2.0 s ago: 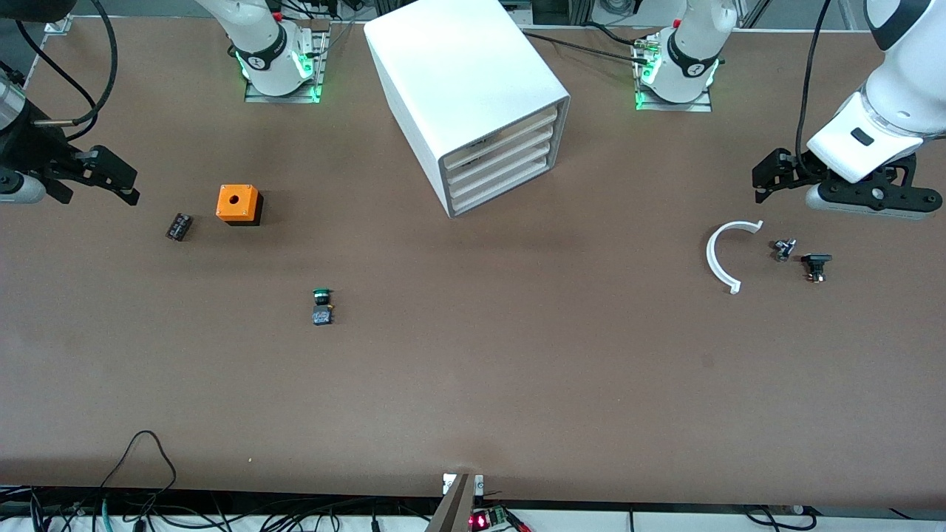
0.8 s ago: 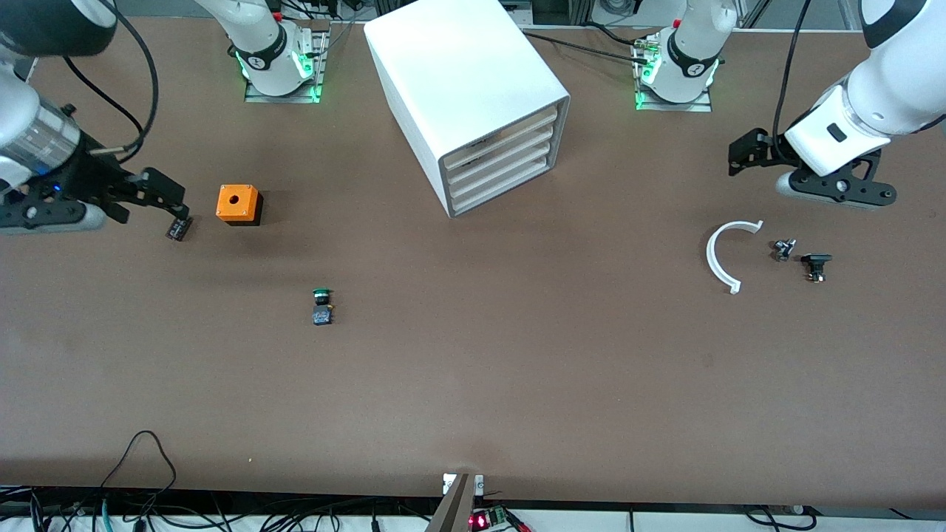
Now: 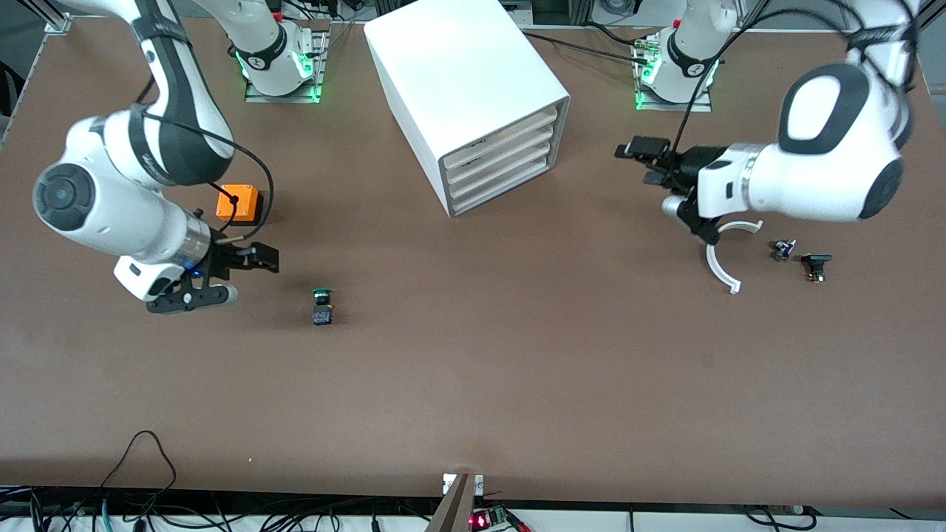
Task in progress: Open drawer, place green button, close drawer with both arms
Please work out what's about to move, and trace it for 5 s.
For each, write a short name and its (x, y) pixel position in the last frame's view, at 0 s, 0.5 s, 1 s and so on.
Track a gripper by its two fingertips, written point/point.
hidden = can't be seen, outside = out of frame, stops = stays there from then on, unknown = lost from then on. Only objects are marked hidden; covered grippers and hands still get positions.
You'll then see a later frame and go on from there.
green push button: (322, 306) (322, 306) (322, 306) (322, 306) (326, 304) (338, 301) (358, 283) (422, 261) (480, 240) (520, 223) (535, 224)
white drawer: (483, 142) (483, 142) (483, 142) (483, 142) (483, 142) (485, 143) (495, 160) (516, 191) (521, 200) stops
robot's left gripper: (616, 153)/(642, 177) (568, 176)/(578, 199) (541, 173)/(544, 189) (531, 161)/(533, 175) (522, 150)/(523, 161) (520, 154)/(521, 156) (537, 180)/(538, 182) (568, 214)/(569, 216) (579, 218)/(581, 226) (597, 218)/(607, 239) (642, 223)/(669, 241)
robot's right gripper: (229, 276)/(275, 270) (257, 306)/(298, 298) (286, 315)/(325, 306) (303, 320)/(338, 311) (315, 320)/(331, 316) (325, 318)/(341, 316) (345, 290)/(360, 299) (403, 263)/(416, 278) (464, 241)/(475, 256) (505, 224)/(515, 239) (523, 224)/(533, 237)

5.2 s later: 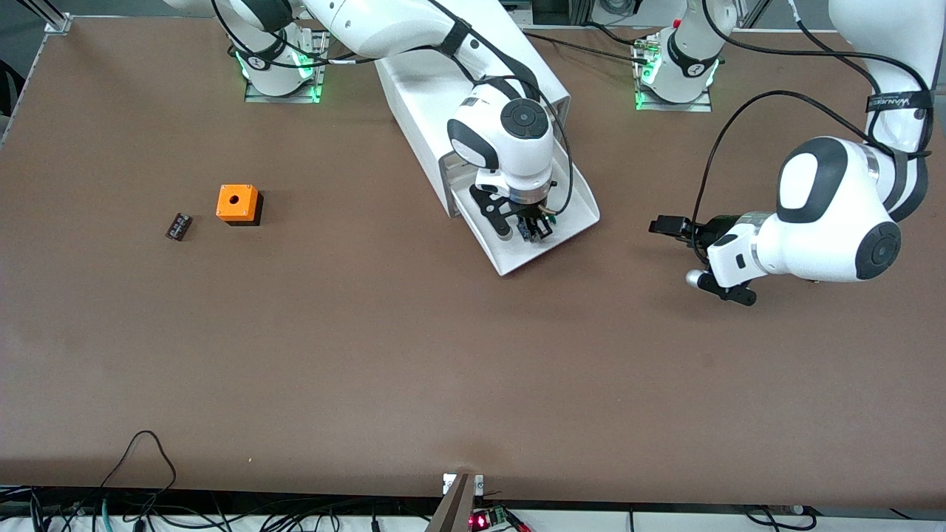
green push button: (538, 226) (535, 231) (535, 231) (535, 231) (532, 227) (527, 221) (513, 200) (500, 180) (496, 170) stops
white drawer: (522, 201) (522, 201) (522, 201) (522, 201) (519, 198) (513, 190) (501, 170) (489, 151) (484, 144) stops
robot's left gripper: (651, 226)/(685, 240) (686, 249)/(736, 263) (674, 274)/(725, 277) (588, 295)/(629, 282) (553, 281)/(589, 265) (535, 255)/(570, 241) (517, 231)/(551, 218) (497, 204)/(531, 192) (492, 192)/(526, 180) (496, 196)/(531, 183) (545, 220)/(587, 211)
robot's right gripper: (524, 225)/(533, 238) (516, 226)/(538, 257) (456, 253)/(490, 281) (365, 271)/(410, 289) (264, 282)/(313, 289) (165, 269)/(215, 268) (127, 221)/(182, 220) (86, 192)/(144, 192) (64, 190)/(126, 188) (71, 197)/(133, 195) (77, 202)/(137, 201)

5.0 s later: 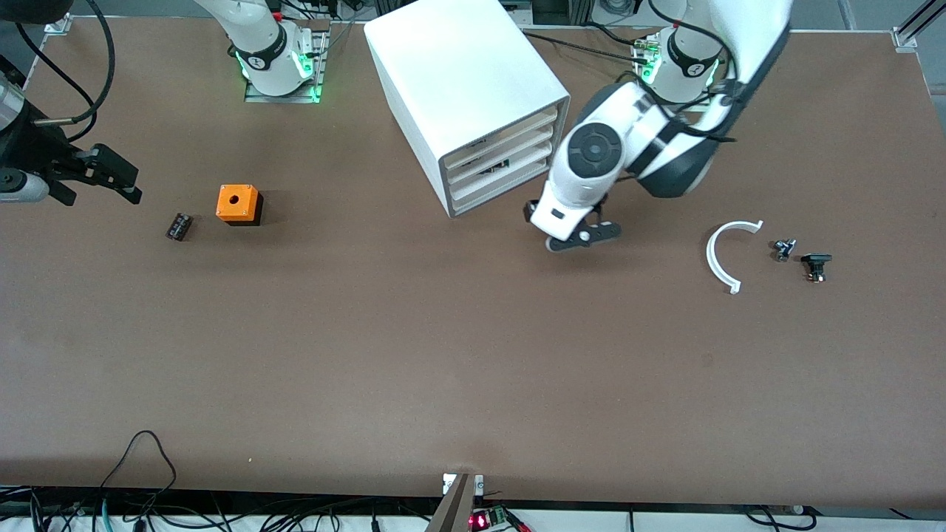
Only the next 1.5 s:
robot's left gripper: (540, 217)/(582, 207) (608, 239)/(660, 241) (707, 234)/(765, 244) (770, 206)/(830, 215)
robot's right gripper: (76, 202)/(137, 200) (59, 190)/(122, 189) (43, 189)/(109, 188) (39, 191)/(105, 191)

